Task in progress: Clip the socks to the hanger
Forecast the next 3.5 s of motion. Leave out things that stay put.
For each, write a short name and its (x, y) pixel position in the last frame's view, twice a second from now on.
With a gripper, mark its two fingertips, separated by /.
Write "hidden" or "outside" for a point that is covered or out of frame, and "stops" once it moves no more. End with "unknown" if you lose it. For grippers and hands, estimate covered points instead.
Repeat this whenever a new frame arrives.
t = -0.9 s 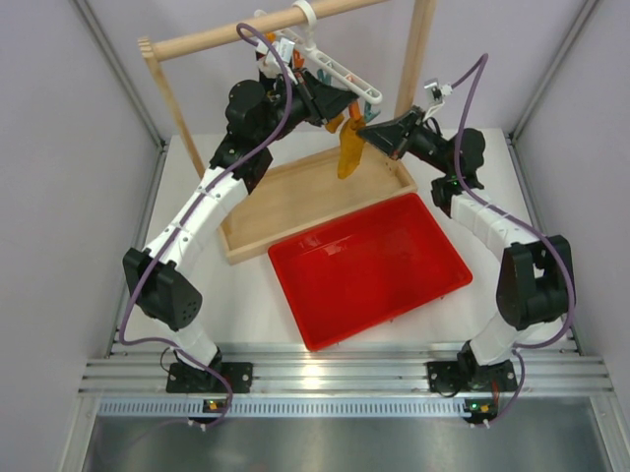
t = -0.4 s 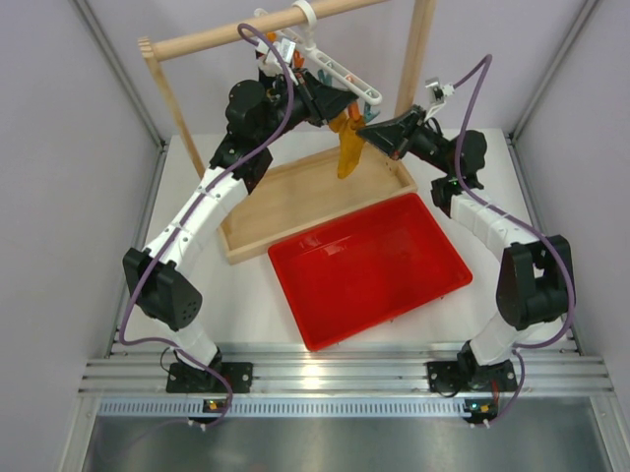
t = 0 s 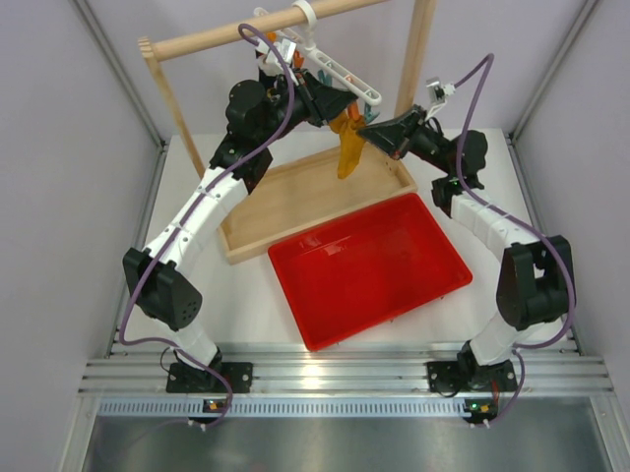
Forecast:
mustard yellow sock: (349, 148) (351, 146) (352, 142) (352, 139) (352, 138) (332, 139) stops
robot's left gripper: (352, 93)/(355, 94) (351, 94)/(354, 94) (352, 93)/(355, 94) (346, 94)/(356, 95) (338, 109)/(357, 111) (302, 148)/(329, 162) (253, 204)/(284, 223) (204, 228)/(239, 241)
robot's right gripper: (358, 129)/(359, 129) (361, 126)/(361, 126) (361, 120)/(361, 120) (362, 119)/(362, 119) (362, 115)/(362, 115) (360, 140)/(371, 134) (391, 186)/(417, 169) (413, 237)/(443, 215)

